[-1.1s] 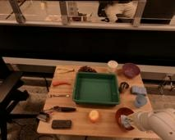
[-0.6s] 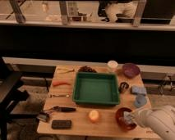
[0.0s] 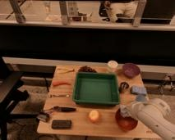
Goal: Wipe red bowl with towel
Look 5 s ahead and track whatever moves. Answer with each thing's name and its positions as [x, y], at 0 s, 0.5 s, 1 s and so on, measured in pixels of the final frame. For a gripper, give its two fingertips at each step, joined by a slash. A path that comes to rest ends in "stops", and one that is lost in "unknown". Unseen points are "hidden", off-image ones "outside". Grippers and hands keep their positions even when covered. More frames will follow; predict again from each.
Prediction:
light blue towel: [126, 111] [121, 112] [124, 119] [126, 121] [127, 119] [126, 116] [125, 116] [124, 117] [125, 120] stops
robot's right gripper: [129, 109]/[129, 107] [125, 110]/[124, 109] [128, 118]/[128, 117] [131, 120]/[130, 118] [132, 118]/[132, 116] [131, 114]/[130, 113] [130, 117]/[128, 110] [133, 125]/[125, 104] [133, 124]/[125, 102] [134, 123]/[127, 100] [134, 124]/[126, 102]

